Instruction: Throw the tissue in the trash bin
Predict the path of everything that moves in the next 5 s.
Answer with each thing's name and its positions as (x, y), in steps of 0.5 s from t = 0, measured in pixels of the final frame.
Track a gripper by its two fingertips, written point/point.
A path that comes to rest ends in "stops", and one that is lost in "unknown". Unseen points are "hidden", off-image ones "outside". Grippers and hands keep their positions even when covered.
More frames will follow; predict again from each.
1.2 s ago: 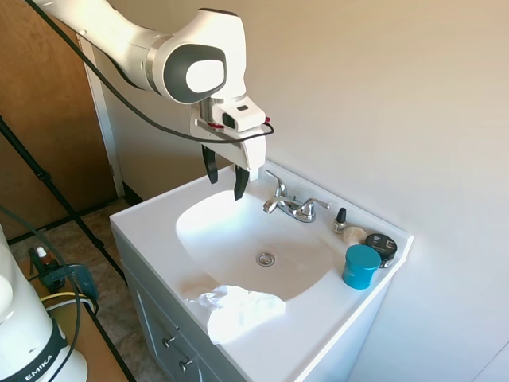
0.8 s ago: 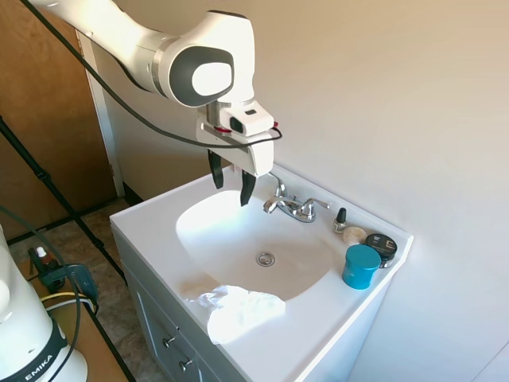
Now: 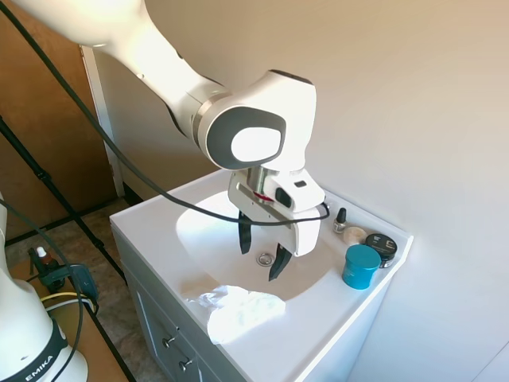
white crumpled tissue: (238, 311) (238, 311) (238, 313) (238, 312) (241, 312) (244, 305) (250, 280) (245, 243) (201, 167) (184, 159) (167, 151)
robot gripper: (244, 253)/(270, 280) (234, 277)/(259, 306) (226, 289)/(251, 318) (229, 296)/(249, 322) (235, 299)/(246, 314) (239, 296)/(242, 301) (244, 268)/(247, 272) (240, 229)/(243, 232) (200, 157)/(203, 159) (183, 150)/(186, 152) (166, 144)/(168, 145)

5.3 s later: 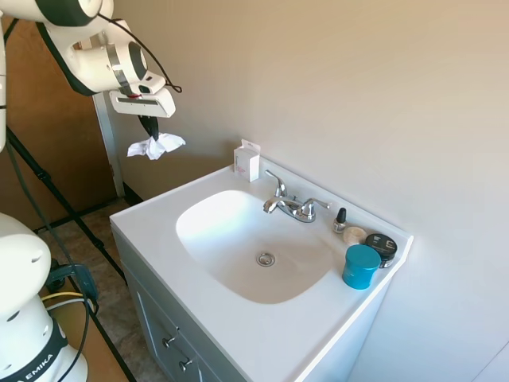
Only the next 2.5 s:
robot gripper: (154, 139)/(157, 140) (155, 151)/(160, 152) (152, 152)/(163, 154) (149, 122)/(168, 125) (157, 118)/(177, 122) (170, 128)/(189, 134)

